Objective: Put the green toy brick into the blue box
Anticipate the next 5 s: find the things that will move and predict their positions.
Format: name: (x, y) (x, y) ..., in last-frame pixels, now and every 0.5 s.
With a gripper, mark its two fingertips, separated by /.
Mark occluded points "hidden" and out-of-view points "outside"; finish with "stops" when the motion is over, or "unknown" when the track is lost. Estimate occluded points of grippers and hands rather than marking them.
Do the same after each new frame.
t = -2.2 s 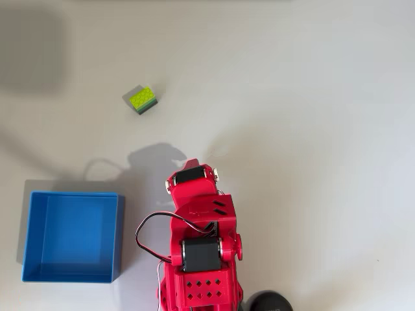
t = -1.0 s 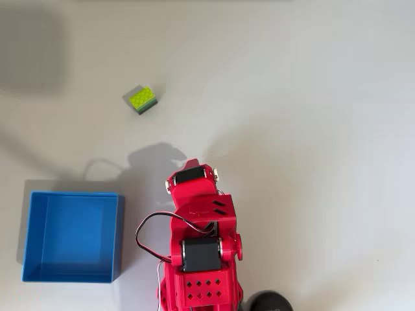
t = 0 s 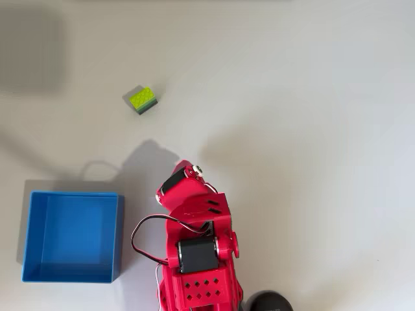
red gripper: (183, 162)/(187, 168) (189, 137)/(193, 151) (169, 112)/(181, 138) (152, 81)/(165, 117) (137, 79)/(149, 115) (141, 83)/(151, 111) (138, 89)/(147, 110) (139, 91)/(147, 110) (117, 92)/(126, 111) (67, 136)/(80, 150) (41, 180)/(59, 190)

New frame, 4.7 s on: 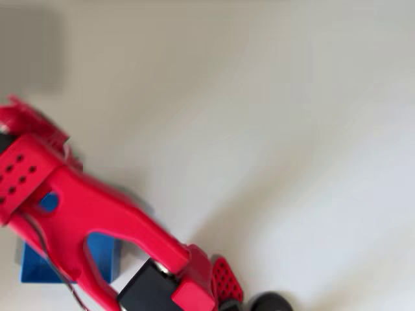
green toy brick: hidden hidden (49, 220) (47, 216) (68, 221) hidden hidden (68, 221) stops
red gripper: (43, 165)/(59, 176) (41, 191)/(59, 200) (38, 217)/(58, 223) (37, 214)/(57, 220) (35, 205)/(69, 220) (33, 201)/(66, 216) (54, 160)/(81, 180) (123, 104)/(134, 126) (174, 148)/(178, 159) (182, 158)/(185, 168) (184, 153)/(187, 163)

